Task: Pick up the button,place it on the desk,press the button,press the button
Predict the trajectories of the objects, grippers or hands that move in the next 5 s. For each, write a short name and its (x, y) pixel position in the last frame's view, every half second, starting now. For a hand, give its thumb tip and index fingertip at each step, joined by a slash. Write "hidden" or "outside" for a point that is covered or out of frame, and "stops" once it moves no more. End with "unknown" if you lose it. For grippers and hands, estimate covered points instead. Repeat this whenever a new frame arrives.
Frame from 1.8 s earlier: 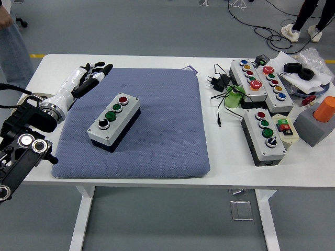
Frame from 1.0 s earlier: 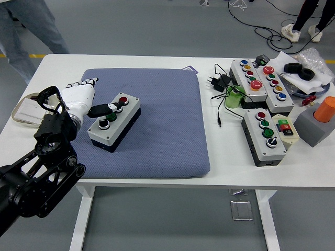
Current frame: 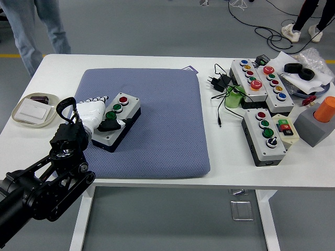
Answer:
grey push-button box: (114, 122) (114, 121) (118, 121) (134, 119) (142, 118) (140, 121) (141, 122) (138, 133) stops
white five-fingered robot hand: (131, 120)/(108, 98) (130, 118)/(108, 100) (132, 117)/(112, 103) (145, 121)/(132, 100) (149, 125)/(143, 99) (146, 130)/(145, 102) (146, 134)/(149, 104) (142, 143)/(145, 114) (139, 140)/(146, 113) (135, 131)/(151, 100) (133, 104)/(152, 75)

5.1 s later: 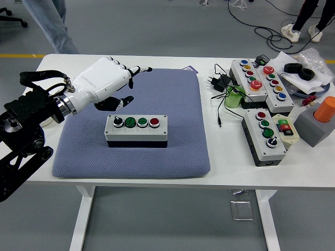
white five-fingered robot hand: (133, 98)/(152, 69) (123, 124)/(137, 114) (126, 129)/(140, 117) (125, 132)/(140, 119) (126, 131)/(140, 120) (137, 129)/(153, 118) (139, 130)/(153, 119) (138, 138)/(154, 124) (131, 87)/(147, 67) (114, 50)/(99, 21) (61, 40)/(63, 42)

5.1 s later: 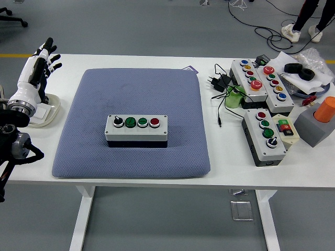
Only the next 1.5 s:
white five-fingered robot hand: (51, 38)/(55, 47) (60, 47)/(75, 53) (59, 52)/(74, 58) (56, 51)/(72, 56)

